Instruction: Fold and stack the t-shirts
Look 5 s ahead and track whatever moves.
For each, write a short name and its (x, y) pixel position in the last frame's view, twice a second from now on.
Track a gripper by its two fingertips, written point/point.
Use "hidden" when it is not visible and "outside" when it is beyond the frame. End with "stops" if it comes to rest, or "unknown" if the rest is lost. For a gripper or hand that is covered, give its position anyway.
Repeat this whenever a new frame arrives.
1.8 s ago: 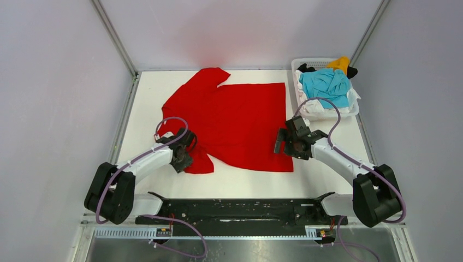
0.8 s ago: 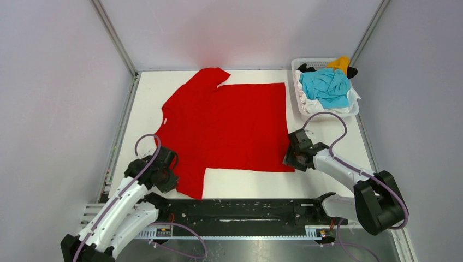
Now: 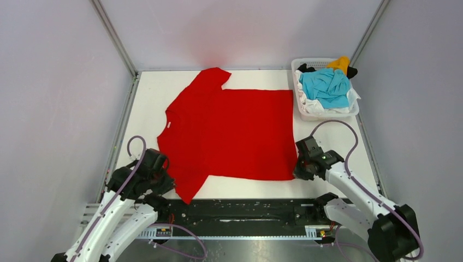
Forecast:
red t-shirt: (226, 133) (231, 134) (231, 126) (230, 121) (230, 120) (230, 120) (230, 120) (234, 125) (235, 129) (232, 133) (227, 141)
left gripper: (175, 185)/(170, 190) (191, 174)/(187, 177) (194, 130)/(190, 134) (188, 110)/(183, 114) (191, 98)/(186, 102) (199, 98)/(179, 115) (196, 124)/(174, 142) (189, 151)/(166, 173) (195, 122)/(174, 143) (196, 126)/(174, 146) (190, 148)/(166, 168)
right gripper: (294, 174)/(299, 178) (292, 173)/(297, 177) (292, 152)/(296, 155) (293, 139)/(297, 143) (292, 133)/(297, 137) (285, 123)/(304, 133) (273, 140)/(293, 147) (268, 161)/(290, 165) (270, 163)/(291, 168) (271, 158)/(291, 163) (272, 156)/(291, 161)

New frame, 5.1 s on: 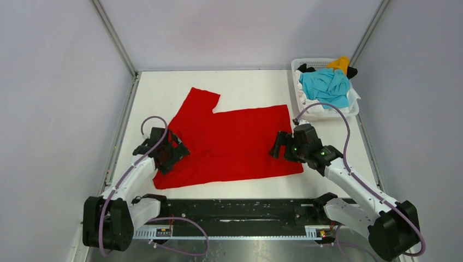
left gripper: (189, 153)/(164, 174) (194, 148)/(175, 162) (193, 152)/(186, 159) (196, 139)/(189, 143) (208, 118)/(198, 123) (215, 80)/(193, 88) (206, 81)/(186, 89) (207, 81)/(186, 94) (214, 95)/(200, 99) (205, 94)/(196, 97) (203, 95)/(196, 97)
right gripper: (272, 156)/(291, 161) (273, 156)/(291, 161) (274, 156)/(292, 160) (275, 156)/(293, 160) (277, 153)/(293, 157) (273, 139)/(291, 143) (268, 136)/(288, 138) (268, 138)/(289, 138) (268, 137)/(289, 138) (266, 128)/(286, 130) (268, 100)/(289, 104)

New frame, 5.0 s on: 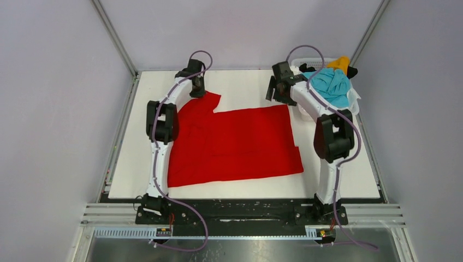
red t-shirt: (226, 143) (226, 143) (226, 144) (226, 144) (226, 145) (226, 145) (230, 150) (231, 156) stops
left gripper: (203, 96)/(196, 97) (205, 92)/(200, 94) (205, 98)/(200, 100) (207, 100)/(201, 102) (206, 104)/(201, 107) (204, 109)/(199, 111) (203, 130)/(198, 133) (193, 152)/(189, 156) (190, 163)/(185, 168) (199, 171)/(176, 186) (206, 151)/(187, 161)
right gripper: (268, 100)/(289, 104) (266, 101)/(287, 103) (267, 104)/(286, 106) (265, 101)/(283, 105) (269, 106)/(282, 109) (273, 109)/(280, 110) (275, 119)/(280, 120) (279, 129)/(284, 131) (283, 136)/(289, 138) (280, 152)/(303, 159) (273, 140)/(295, 147)

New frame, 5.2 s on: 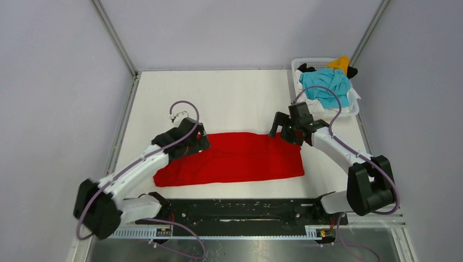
red t-shirt: (231, 159) (232, 159) (234, 159) (234, 159) (234, 159) (234, 159) (234, 158) (235, 149) (235, 138) (233, 135) (231, 134)
left gripper: (208, 145)/(190, 154) (216, 158)/(188, 165) (216, 157)/(190, 163) (208, 152)/(183, 161) (214, 158)/(186, 167) (218, 163)/(190, 170) (207, 159)/(182, 170) (204, 143)/(179, 157) (216, 98)/(195, 112) (232, 72)/(215, 88) (229, 70)/(214, 86)
right gripper: (271, 136)/(293, 143) (272, 139)/(294, 146) (273, 140)/(294, 147) (273, 141)/(294, 148) (274, 143)/(296, 149) (275, 144)/(296, 150) (274, 144)/(296, 151) (271, 142)/(293, 148) (254, 154)/(276, 156) (237, 169)/(258, 166) (242, 173)/(260, 170)

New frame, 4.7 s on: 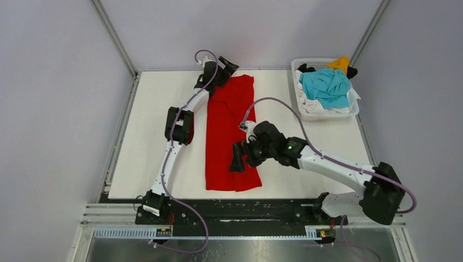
red t-shirt: (231, 134) (231, 134) (231, 134) (231, 135) (232, 132) (232, 118) (232, 113) (232, 112) (231, 112) (231, 114) (229, 126)
left gripper: (238, 67)/(222, 85) (219, 72)/(207, 88) (217, 148)/(199, 158) (214, 181)/(202, 188) (218, 175)/(212, 178) (219, 137)/(215, 140) (219, 117)/(214, 120) (218, 110)/(204, 120) (211, 119)/(191, 133) (212, 137)/(200, 145) (209, 152)/(204, 155)
right gripper: (233, 171)/(253, 166) (250, 176)/(268, 175) (256, 182)/(268, 182) (253, 187)/(261, 188) (249, 177)/(255, 179) (243, 142)/(248, 145) (245, 119)/(250, 121) (245, 111)/(257, 120) (252, 130)/(266, 139) (253, 142)/(261, 147) (255, 154)/(259, 156)

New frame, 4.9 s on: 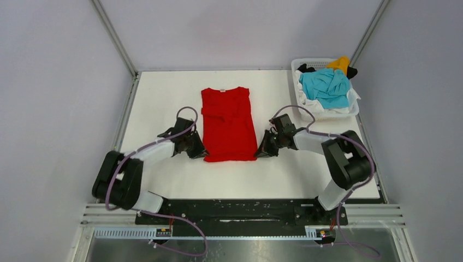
red t-shirt: (229, 125) (231, 131) (231, 125) (231, 121) (231, 119) (231, 119) (231, 119) (222, 114) (198, 100) (170, 86) (168, 86)
left gripper: (208, 153)/(204, 156) (211, 144)/(207, 147) (211, 115)/(208, 117) (213, 102)/(209, 104) (217, 96)/(206, 105) (217, 102)/(200, 114) (217, 112)/(201, 121) (208, 109)/(197, 115) (187, 94)/(181, 97) (163, 75)/(150, 78) (170, 83)/(150, 89)
right gripper: (255, 154)/(260, 156) (252, 150)/(256, 152) (250, 121)/(255, 123) (253, 109)/(257, 112) (253, 104)/(261, 112) (242, 104)/(255, 115) (234, 116)/(248, 126) (241, 117)/(255, 126) (254, 112)/(269, 120) (261, 120)/(278, 127) (267, 128)/(284, 134)

